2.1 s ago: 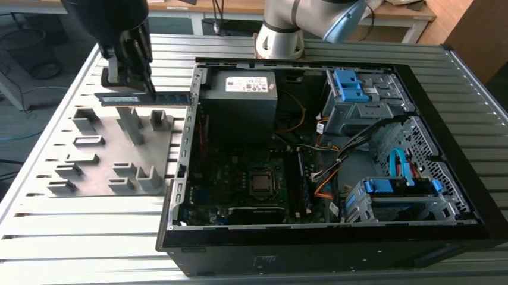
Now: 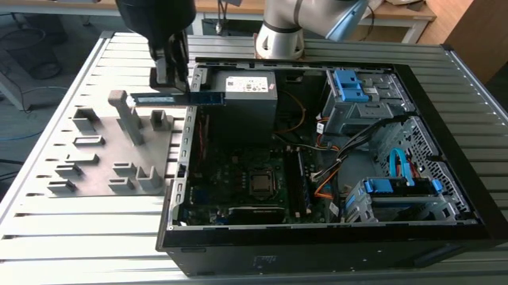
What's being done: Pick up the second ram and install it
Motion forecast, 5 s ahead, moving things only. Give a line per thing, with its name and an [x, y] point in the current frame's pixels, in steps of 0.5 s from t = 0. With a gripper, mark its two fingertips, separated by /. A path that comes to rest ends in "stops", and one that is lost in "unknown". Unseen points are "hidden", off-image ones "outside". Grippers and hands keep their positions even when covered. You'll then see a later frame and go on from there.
blue RAM stick: [178, 99] [186, 99] [193, 99] [201, 99] [210, 99] [218, 99] [228, 99] [243, 100] [256, 101] [266, 101] [266, 101]
gripper: [183, 98]/[183, 100] [191, 98]/[191, 100] [198, 98]/[198, 100] [206, 98]/[206, 100] [213, 98]/[213, 100] [221, 99]/[221, 100] [232, 99]/[232, 101] [246, 99]/[246, 101] [260, 100]/[260, 102] [270, 100]/[270, 102] [270, 100]/[270, 102]

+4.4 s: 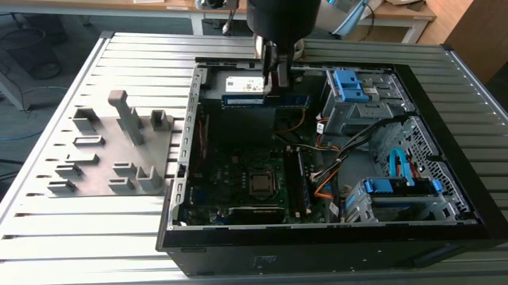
blue RAM stick: [266, 101] [266, 101] [270, 102] [275, 103] [279, 106] [280, 108] [280, 110] [280, 112] [280, 114] stops
gripper: [269, 100]/[269, 102] [270, 100]/[270, 102] [272, 100]/[272, 102] [279, 102]/[279, 104] [283, 105]/[283, 107] [285, 108]/[286, 109] [286, 109]/[286, 111] [286, 110]/[286, 112] [286, 112]/[286, 114] stops

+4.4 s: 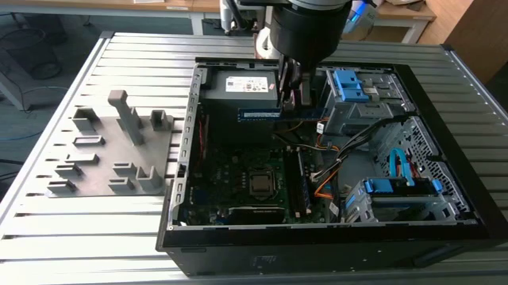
blue RAM stick: [280, 115] [280, 117] [280, 119] [280, 121] [280, 124] [280, 127] [279, 131] [278, 134] [278, 136] [278, 139] [278, 142]
gripper: [286, 113]/[286, 115] [286, 115]/[286, 117] [286, 117]/[286, 119] [286, 119]/[286, 121] [286, 122]/[286, 124] [285, 126]/[285, 128] [285, 129]/[285, 131] [284, 132]/[284, 134] [283, 134]/[284, 136] [283, 136]/[283, 138] [282, 140]/[283, 142]

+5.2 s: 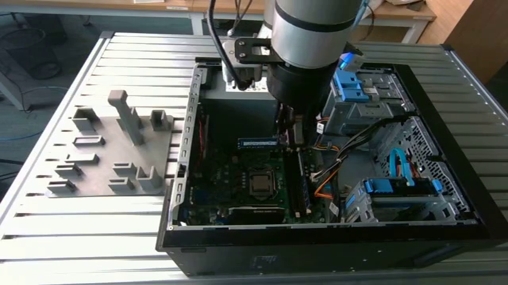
blue RAM stick: [278, 143] [277, 148] [277, 152] [278, 156] [278, 156] [278, 157] [279, 159] stops
gripper: [282, 141]/[282, 143] [282, 146]/[282, 148] [282, 153]/[282, 155] [283, 155]/[284, 157] [283, 154]/[284, 156] [283, 154]/[284, 156] [284, 158]/[284, 160] [284, 161]/[285, 163] stops

